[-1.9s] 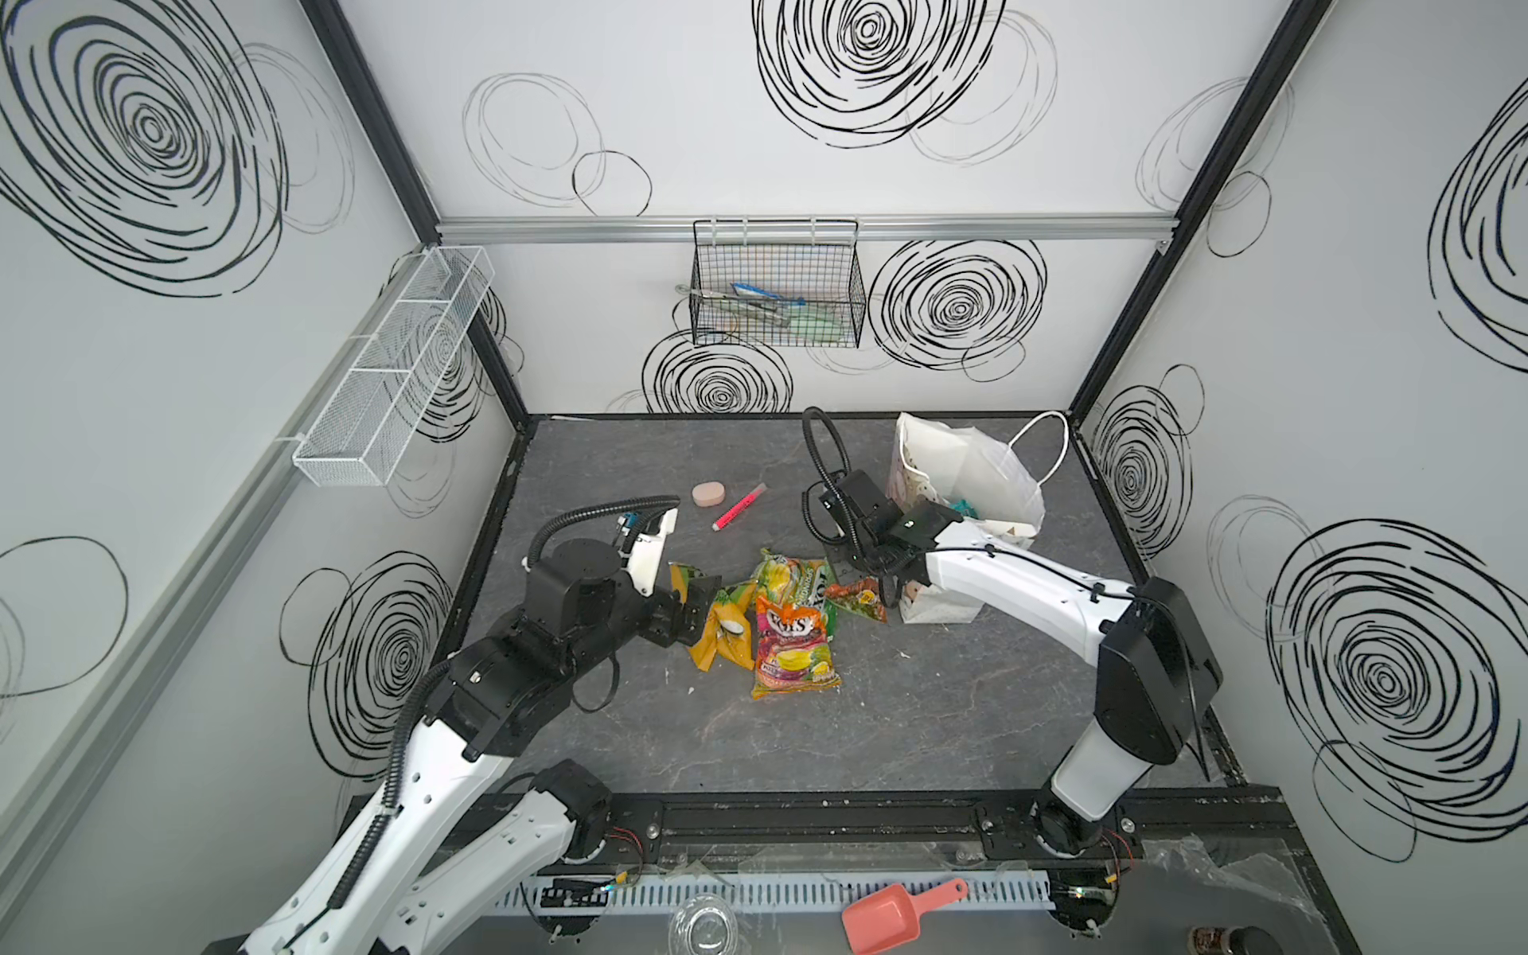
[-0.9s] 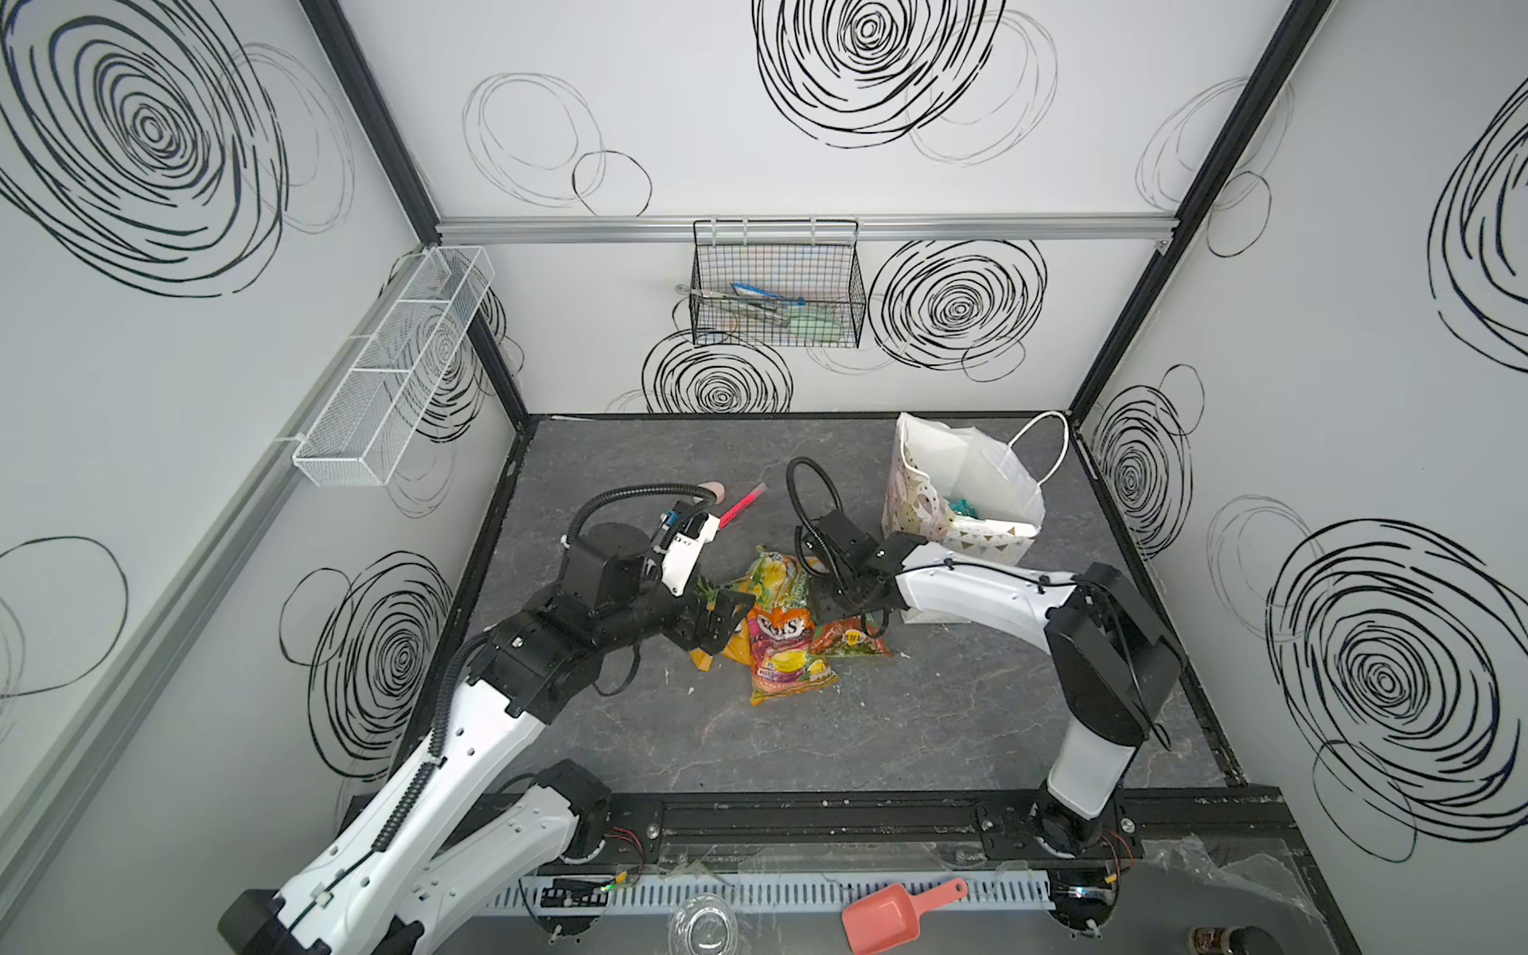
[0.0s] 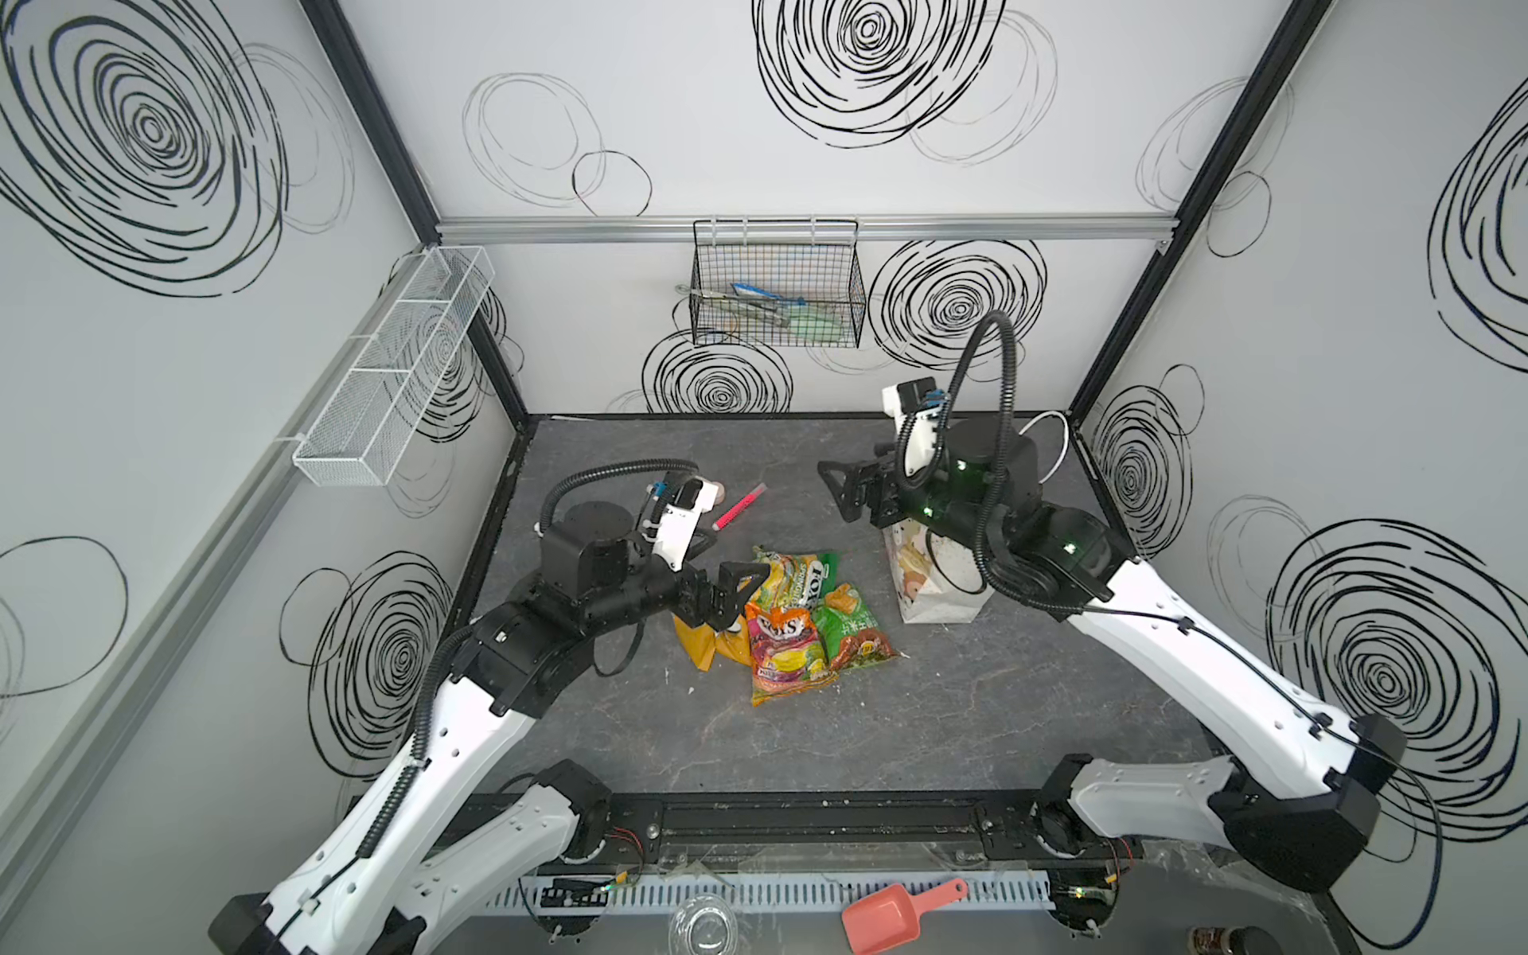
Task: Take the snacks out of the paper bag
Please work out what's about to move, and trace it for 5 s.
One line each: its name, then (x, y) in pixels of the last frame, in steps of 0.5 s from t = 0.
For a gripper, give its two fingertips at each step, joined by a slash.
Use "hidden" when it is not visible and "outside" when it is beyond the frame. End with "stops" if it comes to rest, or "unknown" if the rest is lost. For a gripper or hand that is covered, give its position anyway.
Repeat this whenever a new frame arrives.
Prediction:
robot's left gripper: (717, 536)/(768, 569) (782, 490)/(829, 530) (866, 407)/(926, 446) (889, 395)/(953, 431) (905, 410)/(968, 451) (910, 418)/(973, 461) (905, 438)/(966, 481) (876, 459)/(937, 504) stops
robot's right gripper: (823, 463)/(877, 447) (916, 403)/(981, 399) (938, 450)/(977, 453) (935, 496)/(960, 497) (915, 527)/(941, 529) (898, 551)/(942, 555) (888, 560)/(929, 563) (904, 561)/(908, 562) (911, 546)/(913, 546) (915, 507)/(916, 507) (931, 469)/(933, 469)

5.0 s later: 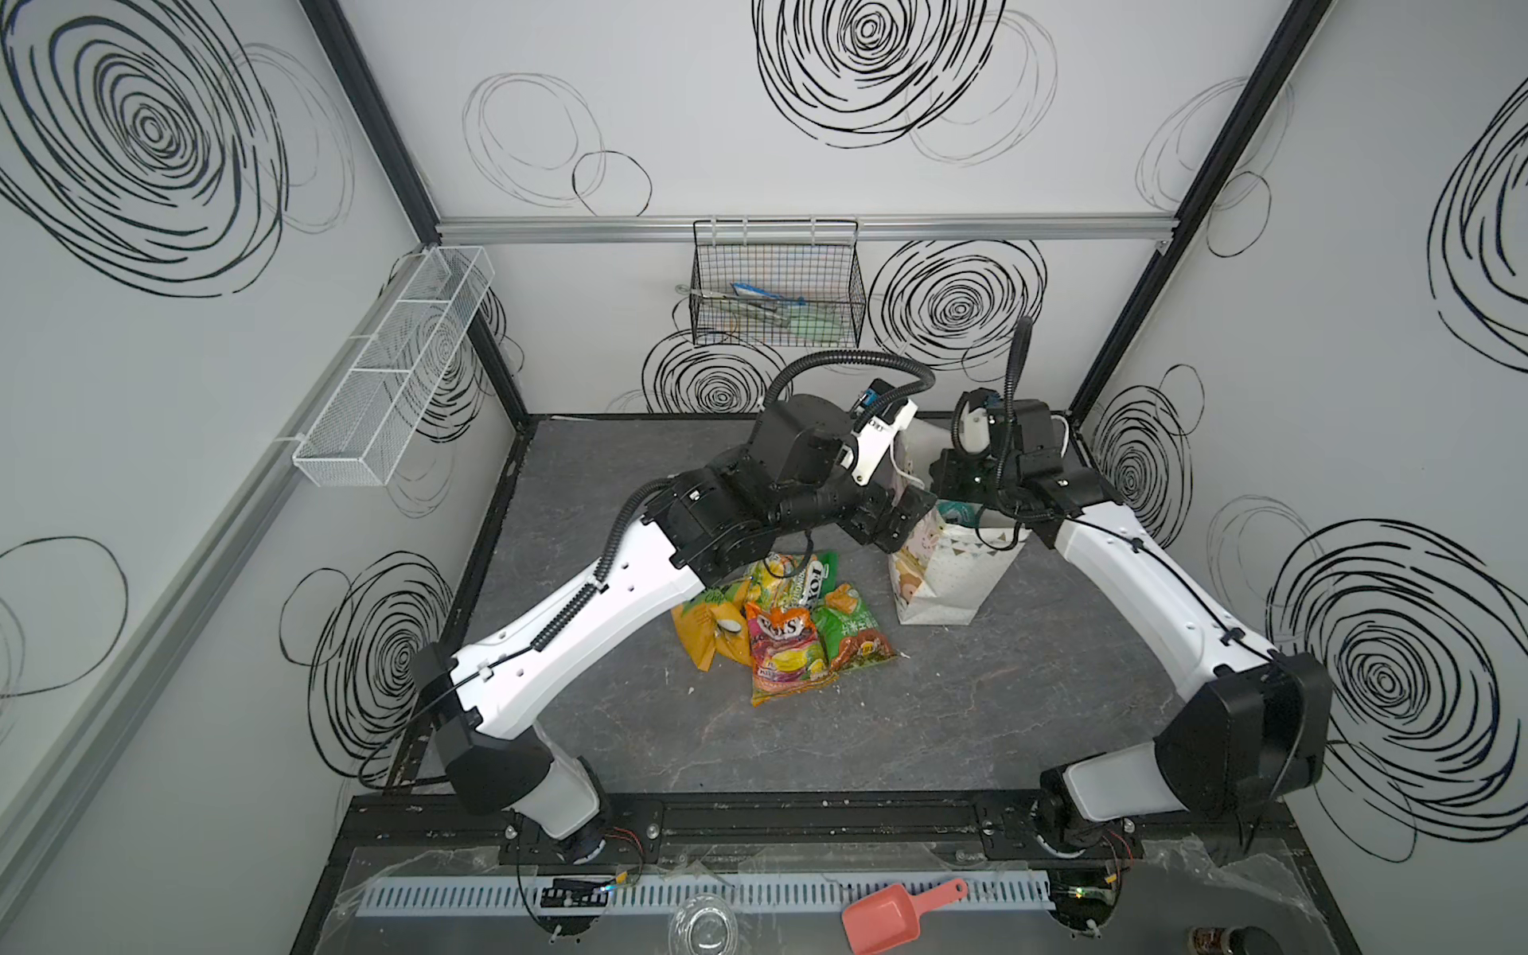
robot's left gripper: (872, 457)/(932, 501) (871, 456)/(931, 500) (878, 435)/(939, 460) (930, 471)/(932, 472) (931, 475)/(933, 475) (932, 498)/(934, 499) (903, 497)/(937, 512) (877, 469)/(925, 488) (869, 466)/(923, 488) (862, 458)/(919, 483) (851, 454)/(909, 482)
robot's right gripper: (931, 469)/(933, 469) (940, 455)/(947, 456) (916, 507)/(945, 512) (897, 538)/(944, 545) (892, 551)/(942, 558) (884, 557)/(933, 562) (901, 559)/(918, 561) (908, 563)/(910, 563) (917, 537)/(919, 537) (929, 498)/(931, 498) (951, 463)/(952, 463)

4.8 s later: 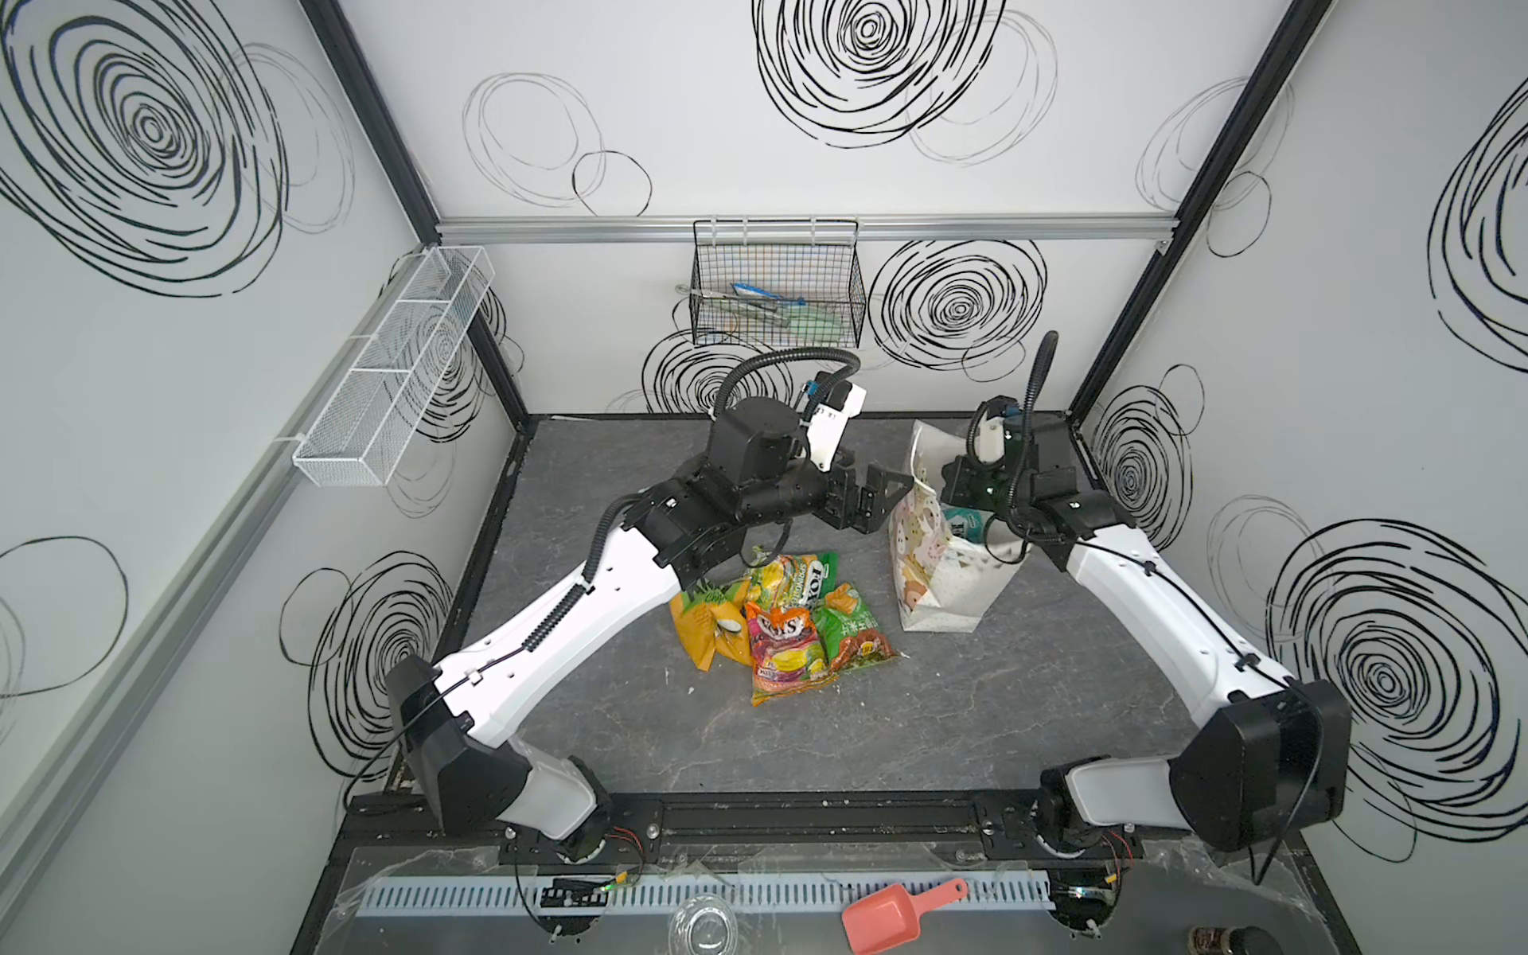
white paper bag: (962, 525) (962, 525) (964, 528) (955, 527) (934, 505) (918, 533) (911, 563) (913, 560) (906, 550) stops
teal Fox's candy packet: (964, 525) (962, 523) (962, 523) (955, 520) (938, 505) hidden hidden (913, 558) (908, 545) stops
robot's left gripper: (854, 456)/(911, 483) (856, 451)/(912, 479) (900, 424)/(966, 443) (909, 490)/(938, 496) (906, 459)/(908, 460) (916, 514)/(918, 516) (932, 505)/(934, 506) (939, 507)/(941, 509) (921, 487)/(923, 488) stops
robot's right gripper: (945, 470)/(947, 470) (952, 454)/(956, 455) (1023, 403)/(1092, 417) (994, 482)/(1036, 497) (943, 502)/(979, 523) (927, 563)/(964, 590) (970, 527)/(1005, 544) (932, 550)/(945, 549) (892, 559)/(913, 557) (897, 560)/(902, 560) (877, 567)/(887, 568)

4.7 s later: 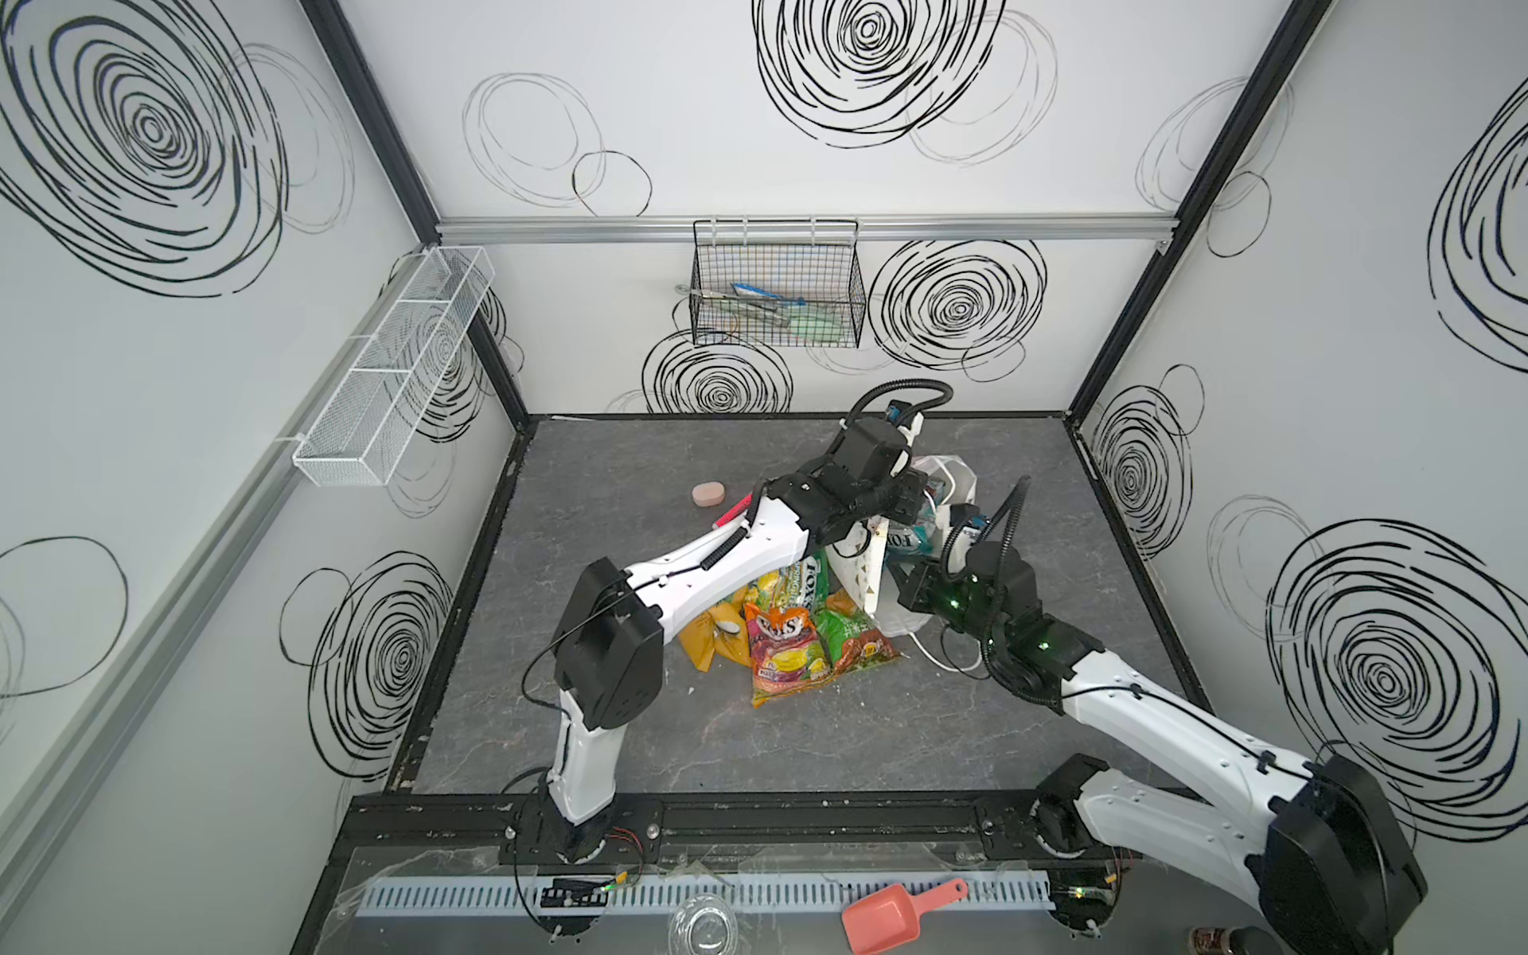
white paper bag: (900, 544) (899, 544) (898, 544) (899, 544) (903, 544) (908, 544) (911, 544) (909, 543) (903, 533) (904, 525) (912, 514)
teal Fox's candy packet: (912, 537) (912, 538) (912, 539) (912, 540) hidden hidden hidden (948, 509) (945, 500) (953, 486) (980, 464)
robot's right gripper: (886, 560)/(889, 561) (879, 572)/(892, 572) (874, 548)/(887, 551) (877, 528)/(902, 535) (899, 524)/(937, 527) (911, 539)/(959, 545) (921, 547)/(931, 548) (917, 536)/(926, 537) (931, 521)/(940, 522) (944, 509)/(952, 511) (985, 455)/(993, 456)

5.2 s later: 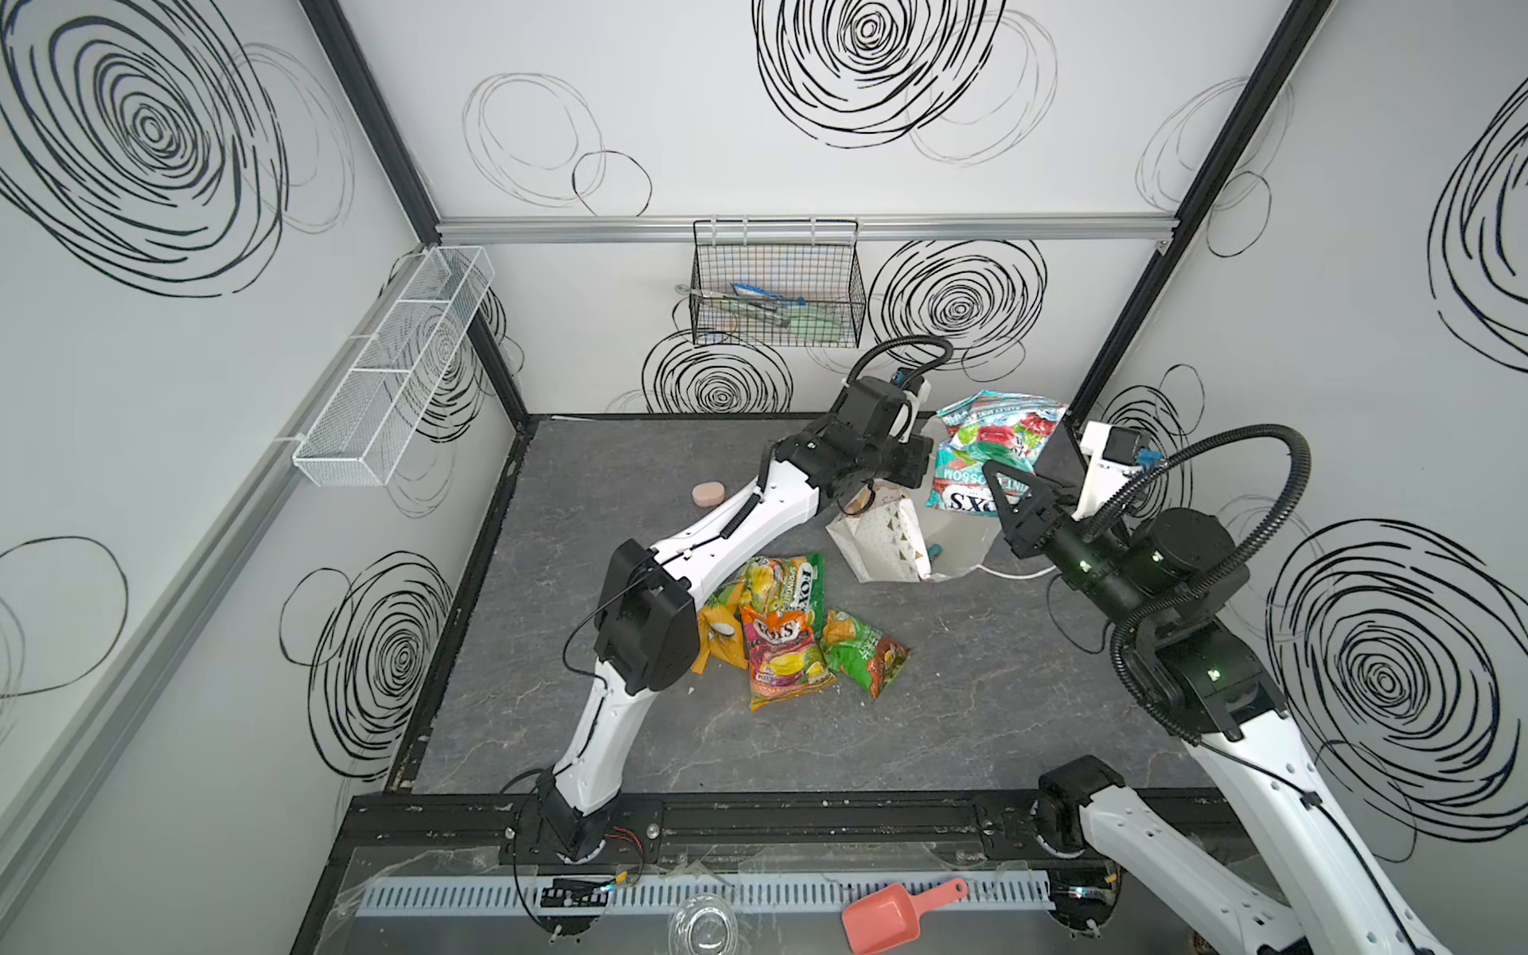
green snack packet: (862, 652) (855, 639) (848, 626) stops
teal Fox's candy packet: (993, 454) (957, 518) (920, 582) (894, 633) (912, 637) (924, 642) stops
robot's left gripper: (926, 451)/(928, 452) (921, 416)/(923, 417) (927, 429)/(929, 431) (936, 440)/(937, 442) (937, 444)/(939, 445) (937, 444)/(939, 446) (936, 446)/(938, 447) (933, 443)/(935, 445) (936, 443)/(938, 445) (942, 446)/(944, 447) (944, 457)/(946, 457)
robot's right gripper: (986, 465)/(993, 464) (915, 579)/(921, 577) (896, 640)/(903, 640) (890, 629)/(896, 633) (908, 624)/(940, 647) (944, 589)/(985, 609) (914, 530)/(964, 527) (918, 526)/(959, 517) (895, 530)/(924, 523) (891, 525)/(921, 522) (869, 524)/(906, 524)

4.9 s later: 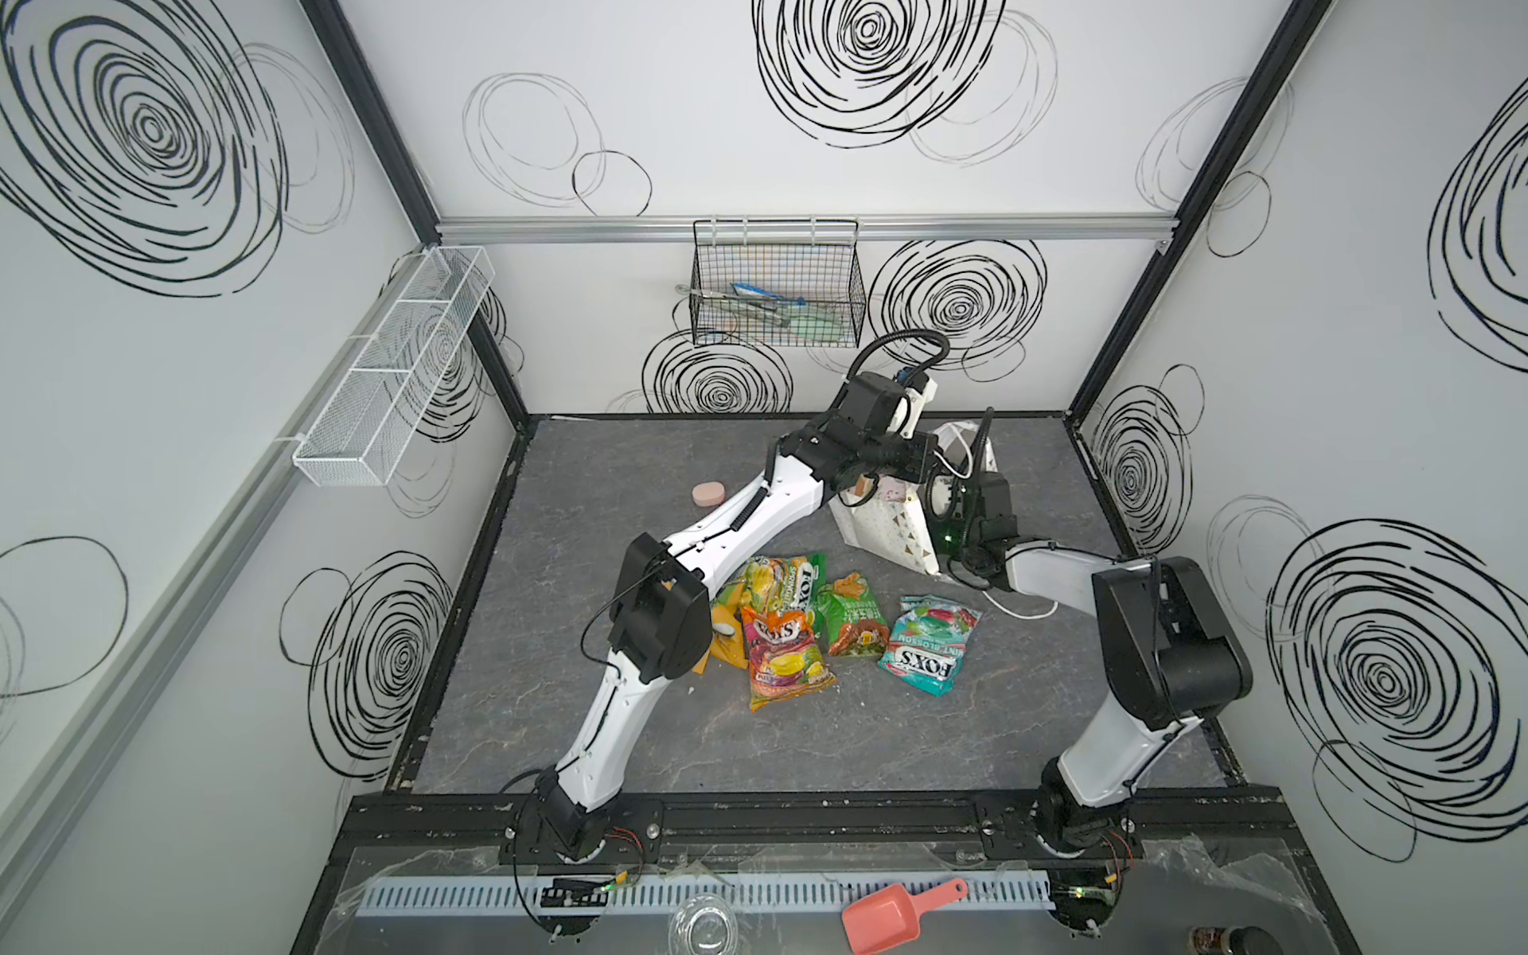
white paper bag: (914, 504) (907, 506) (909, 506) (912, 503) (911, 499) (910, 495) (920, 476) (937, 451) (914, 469) stops
teal snack packet: hidden hidden hidden hidden hidden (936, 518) (957, 533) (973, 566) (933, 606) (912, 606) (898, 609)
robot's left gripper: (944, 455)/(946, 455) (940, 462)/(942, 462) (941, 462)/(943, 463) (943, 455)/(945, 455) (932, 452)/(934, 453) (930, 449)/(931, 450) (932, 437)/(934, 438) (913, 409)/(915, 408) (869, 422)/(872, 421) (851, 427)/(881, 416) (827, 403)/(872, 393)
robot's right gripper: (872, 523)/(908, 523) (864, 525)/(889, 525) (876, 522)/(882, 523) (891, 528)/(896, 529) (909, 510)/(914, 511) (931, 513)/(936, 513) (995, 492)/(1002, 492) (983, 558)/(987, 557) (930, 610)/(934, 610) (912, 602)/(917, 602) (887, 585)/(912, 587)

